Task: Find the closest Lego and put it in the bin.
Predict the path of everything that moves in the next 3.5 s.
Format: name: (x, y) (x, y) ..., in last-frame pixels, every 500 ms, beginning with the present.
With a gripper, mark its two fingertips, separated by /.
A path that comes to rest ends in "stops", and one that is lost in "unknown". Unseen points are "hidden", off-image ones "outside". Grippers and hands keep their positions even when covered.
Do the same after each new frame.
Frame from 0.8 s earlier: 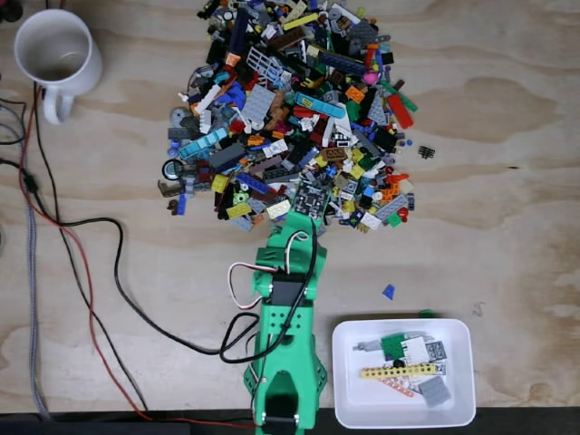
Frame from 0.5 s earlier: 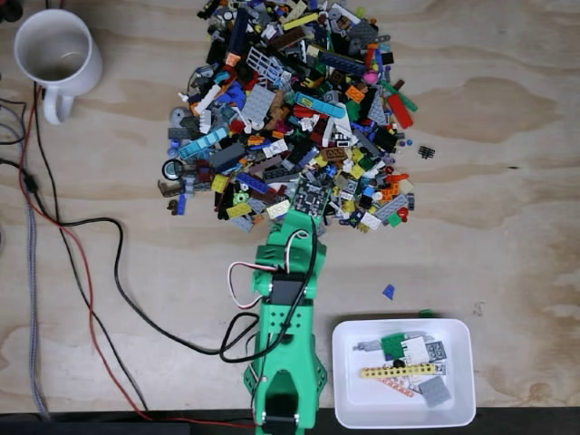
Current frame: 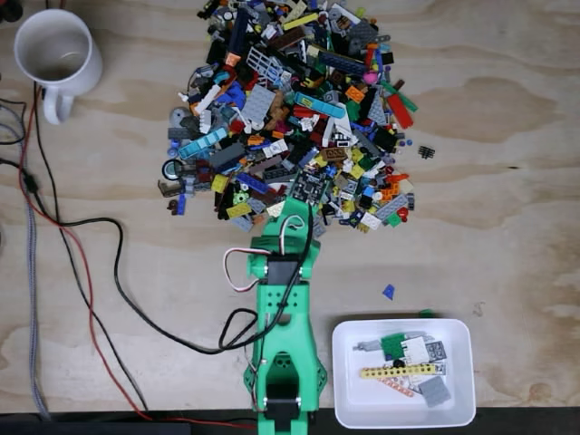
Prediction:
gripper: (293, 237)/(293, 236) (263, 215)/(259, 201) (262, 209)/(257, 189) (264, 204)/(259, 184) (267, 210)/(266, 206) (269, 208)/(268, 206) (318, 235)/(317, 233) (406, 345)/(406, 343)

